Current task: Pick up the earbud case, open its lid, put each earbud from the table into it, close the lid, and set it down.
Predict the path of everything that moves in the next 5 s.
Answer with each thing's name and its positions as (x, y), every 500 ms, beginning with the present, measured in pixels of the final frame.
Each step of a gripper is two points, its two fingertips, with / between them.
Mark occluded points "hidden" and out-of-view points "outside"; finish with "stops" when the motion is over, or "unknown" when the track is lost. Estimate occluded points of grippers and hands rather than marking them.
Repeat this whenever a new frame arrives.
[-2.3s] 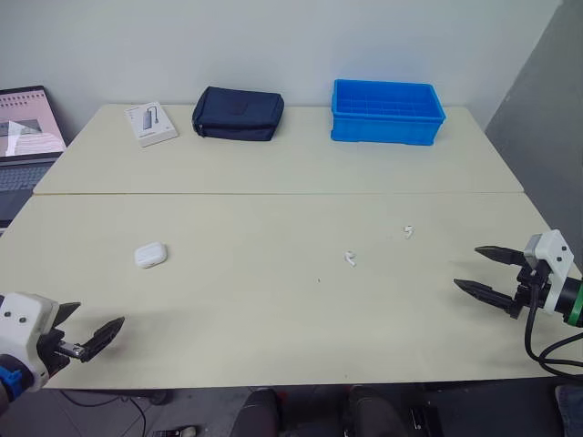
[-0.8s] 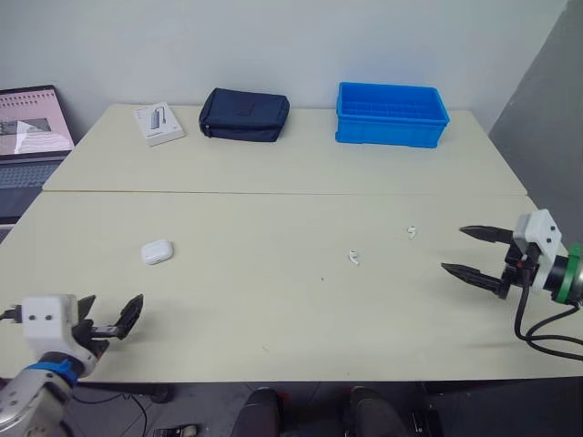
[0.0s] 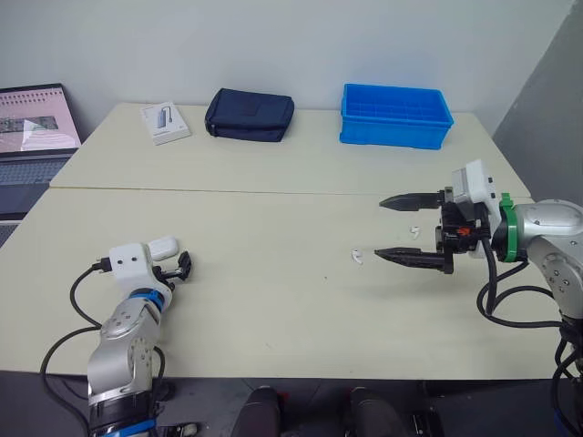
white earbud case: (162, 249) (160, 249) (179, 249) (280, 263) (328, 271) (339, 269) (347, 266) (370, 274) (361, 277) (357, 275) (345, 274)
left gripper: (144, 253)/(186, 252) (144, 253)/(179, 249) (165, 250)/(194, 250) (271, 251)/(292, 275) (325, 253)/(333, 290) (327, 252)/(333, 291) (319, 251)/(330, 293) (319, 256)/(332, 292) (344, 251)/(355, 295) (353, 264)/(357, 283) (342, 266)/(346, 283)
right gripper: (379, 204)/(374, 251) (376, 208)/(372, 256) (379, 214)/(374, 261) (371, 247)/(362, 285) (343, 270)/(330, 296) (336, 270)/(323, 290) (343, 267)/(334, 282) (372, 266)/(365, 288) (363, 265)/(358, 288) (360, 264)/(355, 287) (366, 251)/(367, 283)

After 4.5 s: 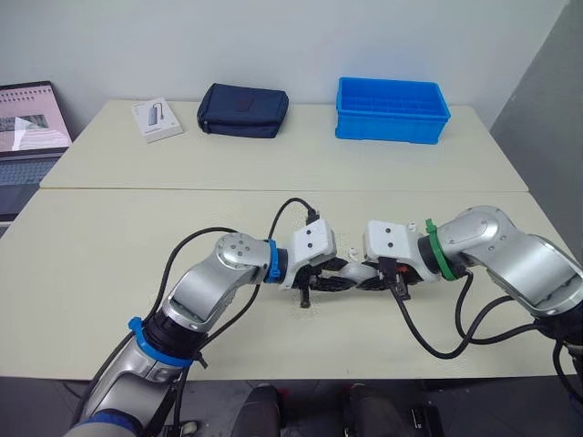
white earbud case: (357, 275) (345, 274) (335, 271) (331, 269) (327, 266) (307, 249) (260, 226) (249, 224) (251, 225) (253, 227) (253, 232)
left gripper: (353, 264)/(357, 283) (342, 266)/(346, 283) (332, 267)/(338, 281) (328, 266)/(335, 280) (324, 266)/(331, 279) (303, 253)/(312, 263) (257, 232)/(270, 237) (247, 231)/(260, 234) (248, 231)/(262, 235) (250, 233)/(264, 237) (251, 238)/(264, 242)
right gripper: (360, 264)/(355, 287) (366, 251)/(367, 283) (357, 243)/(361, 280) (336, 240)/(338, 278) (341, 233)/(341, 269) (374, 219)/(370, 255) (456, 241)/(438, 280) (458, 247)/(438, 285) (384, 237)/(358, 263) (356, 242)/(336, 256) (355, 248)/(345, 258)

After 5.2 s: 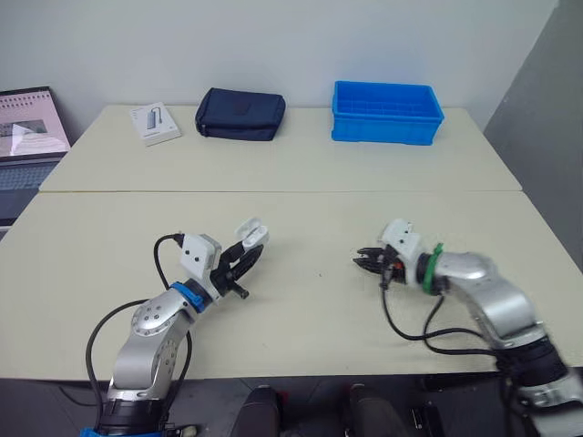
white earbud case: (253, 235) (253, 248) (253, 248) (254, 249) (259, 251) (266, 248) (274, 241) (282, 235) (286, 229) stops
white earbud: (363, 257) (430, 321) (431, 320) (432, 321) (432, 321) (409, 297) (372, 256) (331, 220) (289, 210) (282, 218) (281, 227)
left gripper: (251, 240)/(263, 245) (251, 253)/(264, 259) (251, 253)/(264, 259) (252, 254)/(265, 260) (256, 257)/(269, 262) (263, 253)/(276, 259) (271, 246)/(284, 252) (279, 239)/(291, 245) (284, 233)/(297, 239) stops
right gripper: (357, 250)/(353, 259) (416, 320)/(422, 332) (414, 309)/(422, 328) (418, 295)/(429, 325) (426, 299)/(432, 329) (407, 284)/(407, 307) (369, 248)/(367, 263) (329, 215)/(324, 224) (289, 204)/(281, 212) (282, 211)/(274, 219) (281, 220)/(272, 229)

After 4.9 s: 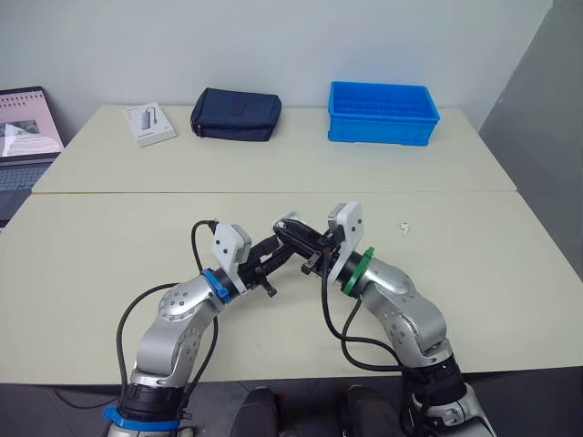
white earbud case: (288, 229) (287, 229) (288, 229) (286, 232) (283, 235) (283, 236) (283, 238) (282, 239) (282, 246) (283, 252) (282, 253)
white earbud: (281, 226) (281, 231) (283, 234) (281, 236) (279, 238) (279, 240) (279, 242) (278, 244) (278, 251) (280, 257) (279, 259)
white earbud: (404, 229) (404, 229) hidden (404, 229) (404, 229) (405, 229) (406, 229) hidden (410, 306) (428, 321) (430, 319)
left gripper: (285, 233)/(298, 240) (284, 234)/(297, 241) (285, 234)/(298, 241) (283, 237)/(295, 243) (280, 239)/(293, 245) (280, 241)/(293, 247) (280, 242)/(293, 249) (279, 244)/(292, 250) (279, 251)/(291, 257) (280, 257)/(293, 263) (280, 259)/(292, 265)
right gripper: (281, 219)/(273, 228) (281, 220)/(265, 237) (309, 215)/(291, 238) (426, 241)/(407, 261) (495, 251)/(465, 272) (452, 231)/(423, 243) (417, 222)/(395, 225) (406, 224)/(392, 228) (399, 271)/(397, 280) (412, 319)/(418, 332) (415, 315)/(424, 332)

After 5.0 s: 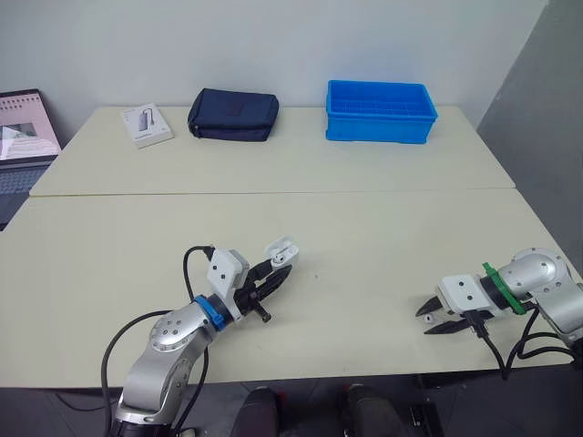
white earbud case: (282, 253) (284, 252) (287, 252) (286, 253) (287, 253) (287, 253) (289, 250) (291, 242) (292, 235) stops
white earbud: (279, 259) (281, 258) (283, 258) (283, 258) (283, 259) (283, 259) (285, 255) (288, 246) (289, 240) stops
white earbud: (430, 319) (432, 317) (430, 316) (430, 316) (430, 316) (429, 314) (388, 270) (324, 214) (300, 209) (300, 221) (302, 225)
left gripper: (280, 259)/(292, 265) (281, 258)/(293, 265) (283, 257)/(296, 264) (283, 257)/(295, 265) (283, 258)/(296, 265) (284, 258)/(297, 265) (285, 254)/(298, 262) (288, 246)/(301, 253) (290, 240)/(303, 247) stops
right gripper: (415, 315)/(424, 332) (410, 299)/(420, 324) (434, 304)/(436, 329) (431, 305)/(432, 327) (429, 306)/(430, 325) (427, 307)/(427, 321) (386, 264)/(384, 276) (322, 206)/(316, 219) (299, 201)/(292, 212) (300, 213)/(292, 224) (302, 218)/(294, 228)

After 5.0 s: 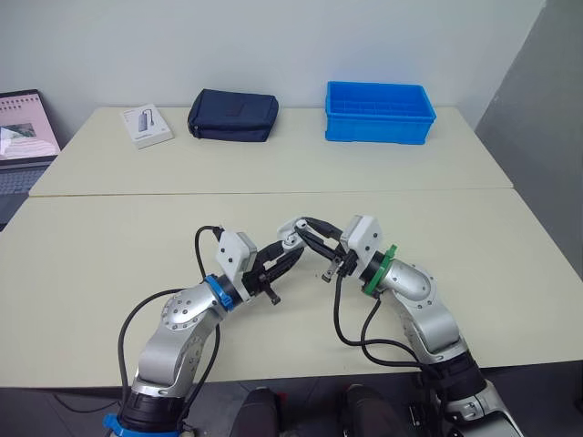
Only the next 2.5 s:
white earbud case: (293, 235) (293, 236) (315, 254) (338, 272) (355, 285) (352, 281)
left gripper: (291, 239)/(304, 247) (291, 240)/(304, 248) (313, 254)/(323, 266) (334, 268)/(342, 283) (351, 280)/(357, 297) (349, 280)/(354, 292)
right gripper: (302, 218)/(294, 228) (308, 214)/(294, 235) (324, 232)/(315, 247) (341, 249)/(336, 258) (355, 263)/(353, 267) (359, 262)/(357, 267)

